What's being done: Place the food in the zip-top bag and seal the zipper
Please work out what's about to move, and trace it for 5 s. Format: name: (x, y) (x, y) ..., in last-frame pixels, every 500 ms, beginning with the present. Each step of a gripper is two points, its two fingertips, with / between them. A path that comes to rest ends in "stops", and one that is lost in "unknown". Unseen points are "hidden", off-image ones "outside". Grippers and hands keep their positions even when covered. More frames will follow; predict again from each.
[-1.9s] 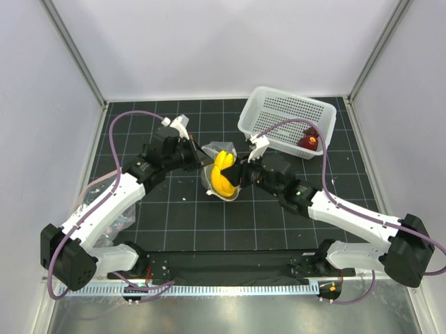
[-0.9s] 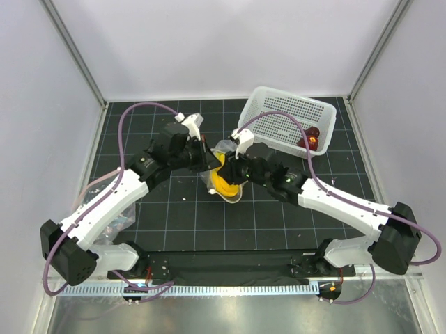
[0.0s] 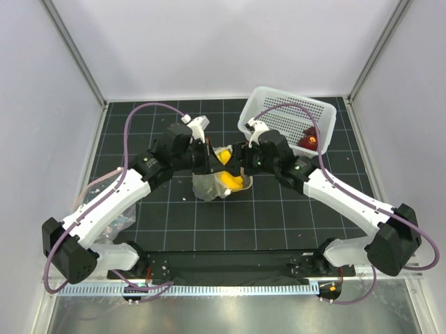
clear polka-dot zip-top bag: (221, 176) (217, 179) (211, 179) (209, 178) (208, 173) (211, 171) (213, 177) (217, 180) (228, 180) (228, 186) (233, 184)
yellow banana bunch: (229, 171) (224, 174) (222, 173) (219, 173) (217, 172) (218, 172) (220, 177) (224, 180) (234, 180) (235, 183) (239, 180)
green melon: (207, 186) (206, 193) (204, 192) (202, 190) (201, 185) (202, 181) (199, 184) (202, 189) (214, 192) (214, 199) (219, 199)
robot's left gripper: (224, 167)/(225, 167) (217, 163)/(217, 162) (216, 163)/(216, 163) (216, 164)/(216, 164) (216, 165)/(216, 165) (217, 166)/(217, 166) (224, 171)/(224, 171) (227, 171)/(228, 171) (229, 169)/(229, 169) stops
robot's right gripper: (226, 167)/(240, 163) (223, 178)/(238, 169) (223, 184)/(237, 174) (218, 187)/(235, 174) (215, 189)/(232, 176) (218, 189)/(227, 181) (221, 188)/(223, 186) (217, 189)/(226, 182) (220, 186)/(226, 181) (222, 189)/(228, 186) (228, 181)/(233, 180)

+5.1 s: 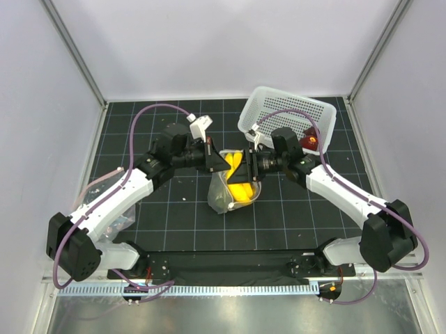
clear polka-dot zip-top bag: (234, 182) (228, 184) (222, 181) (218, 181) (215, 179) (214, 176) (229, 160) (235, 175) (241, 182) (229, 165) (227, 168)
yellow banana bunch: (240, 179) (234, 184) (226, 184) (223, 186) (222, 183) (221, 179) (228, 163) (231, 177) (234, 185) (229, 167) (228, 171)
green melon: (222, 198) (215, 198) (210, 188) (204, 185) (201, 184) (198, 184) hidden hidden (248, 190) (225, 174) (223, 174)
robot's left gripper: (230, 166)/(230, 166) (229, 165)/(229, 165) (227, 165)/(227, 165) (225, 169)/(225, 169) (219, 164)/(220, 164) (216, 164)/(216, 164) (213, 157)/(213, 157) (225, 164)/(225, 164) (222, 167)/(222, 167) (215, 167)/(216, 167) (210, 165)/(210, 165)
robot's right gripper: (228, 182)/(233, 181) (222, 185)/(227, 186) (212, 185)/(218, 185) (220, 183)/(233, 181) (233, 183)/(244, 179) (236, 189)/(236, 189) (240, 151)/(241, 151) (230, 173)/(231, 173) (241, 165)/(241, 165) (249, 160)/(250, 160) (246, 159)/(253, 158)

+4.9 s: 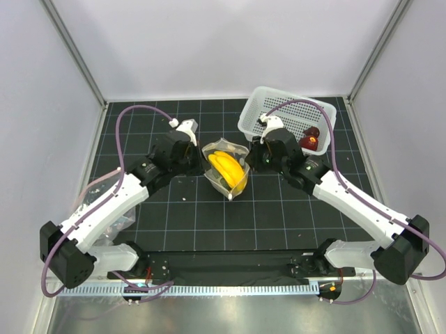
clear polka-dot zip-top bag: (227, 168) (226, 169) (220, 169) (220, 169) (220, 170) (219, 170) (219, 170) (219, 172) (222, 175) (220, 176) (214, 176)
yellow banana bunch: (228, 170) (229, 172) (224, 171) (225, 172) (227, 173) (228, 173) (227, 174) (227, 175) (230, 177) (228, 178) (224, 181)
green melon: (224, 174) (222, 175) (215, 174) (214, 174) (214, 173) (214, 173) (213, 173) (213, 173) hidden hidden (208, 170)
red apple: (308, 143) (308, 143) (308, 143) (307, 144) (306, 144) (299, 146) (264, 155) (236, 164) (222, 170) (219, 182) (208, 194)
robot's left gripper: (210, 166)/(210, 166) (211, 165)/(211, 165) (202, 164)/(202, 164) (200, 163)/(201, 163) (200, 163)/(201, 163) (200, 163)/(201, 163) (200, 163)/(201, 163) (207, 167)/(207, 167) (209, 169)/(210, 169) (206, 168)/(206, 168) (198, 166)/(198, 166)
robot's right gripper: (247, 159)/(251, 158) (247, 158)/(264, 155) (260, 151)/(284, 150) (284, 132)/(310, 138) (299, 139)/(320, 149) (297, 132)/(314, 140) (261, 139)/(280, 140) (221, 176)/(234, 161) (209, 171)/(226, 160) (207, 174)/(228, 160) (223, 164)/(243, 155)

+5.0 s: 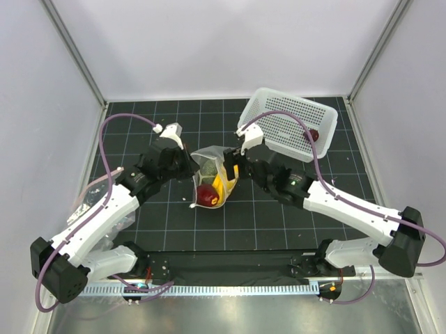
red apple: (207, 196) (206, 196) (204, 196) (201, 196) (201, 196) (200, 196) (199, 196) (198, 196) (197, 197) (195, 197) (199, 198)
small dark red fruit: (311, 135) hidden hidden (296, 134) (305, 143) (304, 143) (304, 145) hidden (242, 152) (210, 178) (204, 185)
robot's right gripper: (225, 162)/(246, 154) (279, 125)/(302, 132) (295, 124)/(315, 132) (301, 127)/(313, 133) (298, 114)/(317, 123) (296, 133)/(317, 138) (296, 144)/(308, 147) (282, 123)/(296, 127) (234, 154)/(247, 151) (200, 188)/(209, 175) (195, 191)/(205, 180)

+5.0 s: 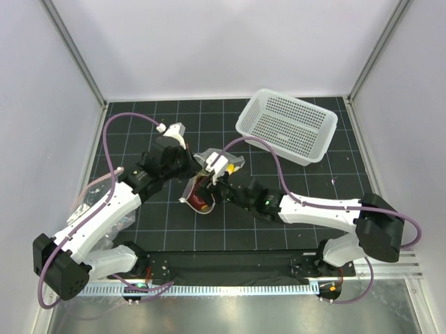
clear polka-dot zip-top bag: (211, 179) (212, 171) (210, 170) (207, 172) (204, 173) (198, 175) (226, 175) (224, 178) (224, 180) (232, 184) (232, 182)
yellow banana bunch: (220, 183) (220, 172) (217, 170) (216, 173) (213, 173) (209, 176) (234, 175) (231, 176) (230, 176) (240, 183) (240, 180)
green melon: (208, 169) (206, 170) (205, 170) (204, 169) (201, 170) (196, 171) hidden (215, 188) (213, 189) hidden hidden
red apple: (199, 198) (215, 188) (214, 186) (204, 189) (200, 191) (200, 193) (226, 191) (233, 195) (234, 197) (231, 201) (231, 200)
small dark red fruit: (204, 185) hidden hidden (213, 180) (210, 180) (209, 180) (227, 172) (225, 173) (223, 172) (227, 165) (222, 161)
robot's left gripper: (200, 167)/(201, 167) (202, 165)/(202, 165) (206, 164)/(206, 164) (199, 162)/(200, 161) (195, 160)/(195, 160) (192, 160)/(193, 160) (217, 172)/(218, 172) (226, 183)/(226, 183) (220, 176)/(220, 176) (223, 174)/(223, 174) (220, 171)/(220, 171)
robot's right gripper: (196, 189)/(206, 178) (207, 169)/(220, 163) (210, 168)/(232, 160) (217, 159)/(236, 155) (211, 183)/(228, 177) (216, 186)/(217, 186) (243, 160)/(243, 159) (234, 169)/(234, 169) (226, 174)/(226, 174) (211, 187)/(224, 179) (213, 185)/(231, 176)

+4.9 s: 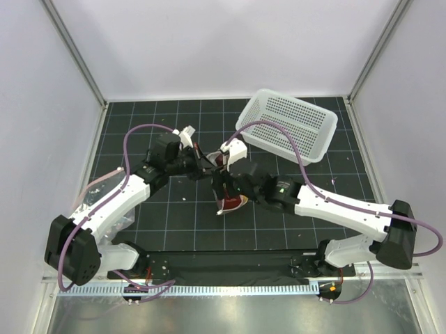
clear polka-dot zip-top bag: (231, 182) (232, 181) (234, 180) (238, 176) (240, 171) (240, 172) (241, 174) (245, 179) (246, 190) (244, 198) (241, 199)
yellow banana bunch: (240, 181) (241, 178) (242, 178) (245, 178) (246, 181) (247, 182) (248, 185) (250, 195) (248, 203) (243, 209) (240, 209)
green melon: hidden hidden hidden hidden (232, 172) (233, 171) (234, 179) (237, 201) hidden hidden hidden
red apple: (231, 200) (229, 200) hidden (235, 193) (241, 187) (241, 187) (240, 187) (238, 184) (235, 186) (232, 188) (229, 188)
small dark red fruit: (222, 161) hidden hidden hidden (246, 153) (245, 152) (245, 156) (247, 168) hidden hidden hidden
robot's left gripper: (220, 171)/(220, 171) (220, 172)/(220, 172) (219, 171)/(221, 170) (202, 166)/(218, 165) (216, 180)/(228, 195) (226, 184)/(233, 199) (232, 188)/(232, 189) (224, 181)/(224, 182) (220, 183)/(221, 184) stops
robot's right gripper: (213, 186)/(231, 177) (212, 187)/(229, 178) (221, 180)/(222, 180) (240, 168)/(240, 168) (246, 166)/(246, 166) (242, 168)/(242, 168) (244, 167)/(245, 167) (246, 166)/(261, 165) (237, 176)/(250, 162) (225, 196)/(231, 178) (217, 190)/(222, 168)

